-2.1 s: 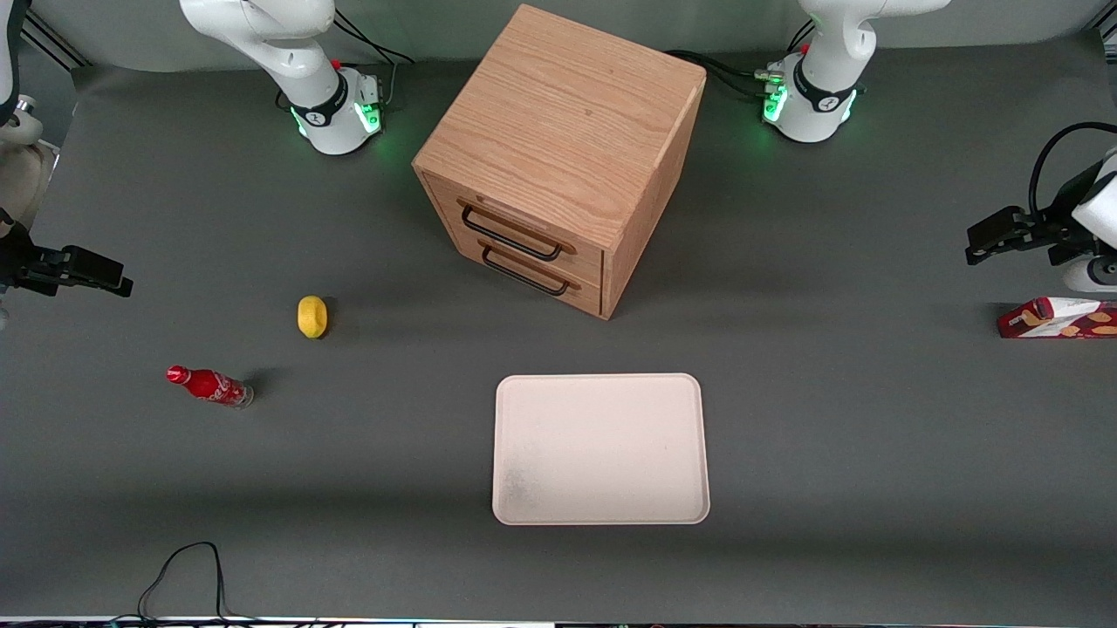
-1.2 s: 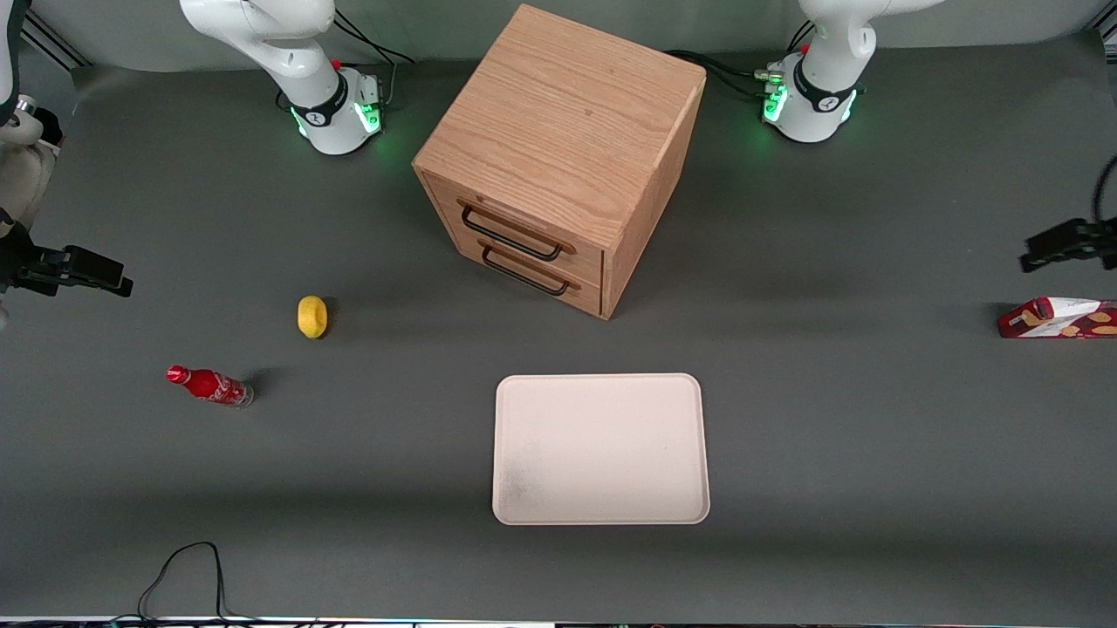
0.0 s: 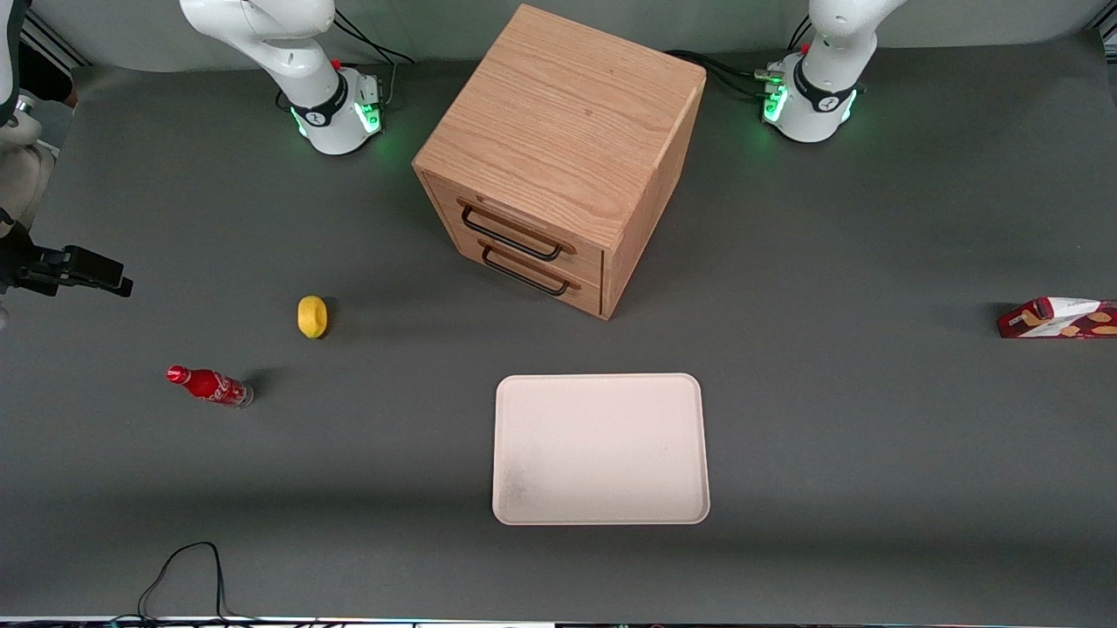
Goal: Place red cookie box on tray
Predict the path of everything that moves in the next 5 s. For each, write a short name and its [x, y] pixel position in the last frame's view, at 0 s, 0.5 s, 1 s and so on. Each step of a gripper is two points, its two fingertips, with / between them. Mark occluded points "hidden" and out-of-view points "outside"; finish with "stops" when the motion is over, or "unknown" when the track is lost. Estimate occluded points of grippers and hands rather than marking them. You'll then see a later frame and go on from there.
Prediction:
red cookie box: [1075, 318] [1075, 318] [1075, 318] [1075, 318] [1075, 318] [1075, 318] [1077, 316] hidden hidden hidden [1061, 338]
gripper: outside outside outside outside [1115, 324]/[1101, 278] [1093, 325]/[1084, 292] [1090, 311]/[1090, 310] outside outside outside [1068, 335]/[1069, 334]

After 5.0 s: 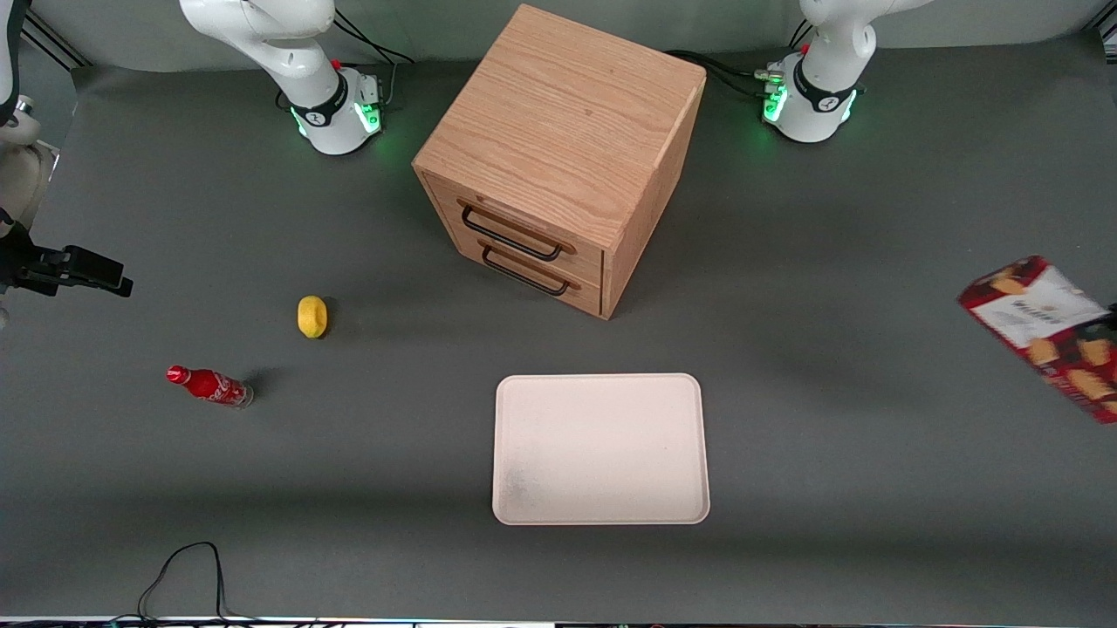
red cookie box: [1070, 338] [900, 337] [790, 339] [736, 355] [715, 381] [701, 409] [688, 436] stops
gripper: [1078, 334]/[1078, 332] [900, 330]/[901, 329] [791, 332]/[793, 332] [731, 346]/[733, 346] [707, 398]/[708, 398] [688, 437]/[689, 437] [689, 434]/[690, 434] [685, 436]/[689, 435] [667, 444]/[711, 438] [732, 417]/[795, 403] [781, 345]/[855, 327]

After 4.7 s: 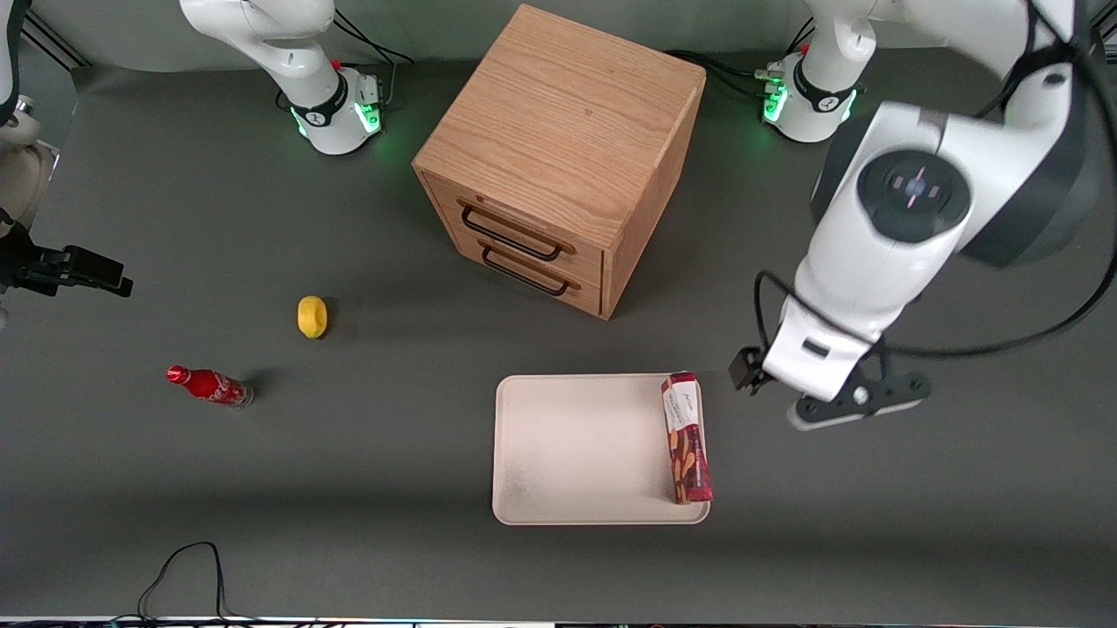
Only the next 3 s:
gripper: [752, 388]/[821, 372] [819, 334]/[894, 319] [918, 312]/[993, 302] [958, 299]/[1034, 291] [967, 290]/[1043, 284] [958, 279]/[1035, 277] [955, 274]/[1031, 273]

